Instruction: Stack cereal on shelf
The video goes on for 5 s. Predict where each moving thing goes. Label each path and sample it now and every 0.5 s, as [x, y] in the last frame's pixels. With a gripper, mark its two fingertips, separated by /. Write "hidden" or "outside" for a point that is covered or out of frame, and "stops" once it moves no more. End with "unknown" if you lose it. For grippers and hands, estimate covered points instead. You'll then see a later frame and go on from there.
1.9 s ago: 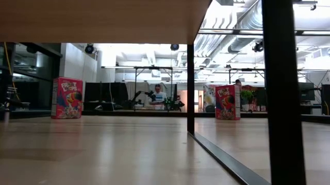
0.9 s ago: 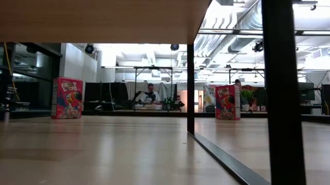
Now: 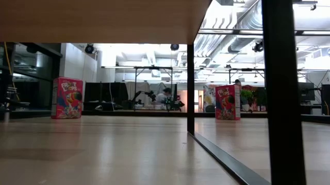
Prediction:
robot's right gripper: outside outside outside outside outside outside [212, 49]/[227, 51] [214, 70]/[227, 72] [220, 89]/[231, 90] [218, 90]/[230, 91] [221, 93]/[228, 94]

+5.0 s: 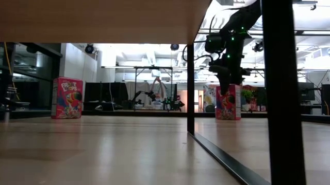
red Froot Loops box: [228, 102] [199, 40] hidden hidden hidden hidden hidden hidden hidden hidden hidden
robot's right gripper: [221, 93]/[228, 94] [201, 31]/[204, 36] outside outside outside outside outside outside outside outside outside

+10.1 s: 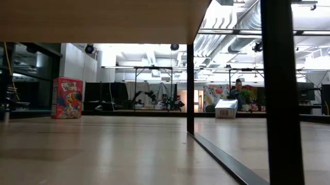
red Froot Loops box: [67, 98] [67, 98] [67, 98] [67, 98] [67, 98] [67, 98] [67, 98] [67, 98] [67, 98] [69, 97] [91, 57]
robot's left gripper: outside [104, 16]/[104, 16] [108, 34]/[111, 30] [105, 32]/[113, 23] [73, 56]/[82, 54] [68, 62]/[76, 60] [69, 70]/[76, 70] [67, 79]/[74, 78] [64, 79]/[71, 79] [67, 78]/[71, 78] [87, 41]/[91, 39]
robot's right gripper: outside outside/[226, 8] [228, 23]/[242, 31] [227, 52]/[237, 59] [218, 49]/[228, 59] [213, 46]/[224, 56] stops

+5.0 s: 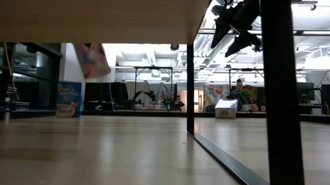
robot's left gripper: [87, 41]/[91, 39] outside outside outside outside outside outside outside stops

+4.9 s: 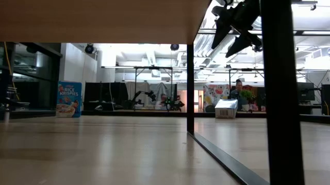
robot's right gripper: [213, 48]/[224, 57] [213, 48]/[225, 57] [213, 48]/[225, 57] [213, 48]/[225, 57] [213, 48]/[225, 57] [213, 50]/[226, 58] [214, 50]/[226, 58] [214, 50]/[226, 58] [214, 50]/[226, 58] [203, 8]/[208, 26] outside

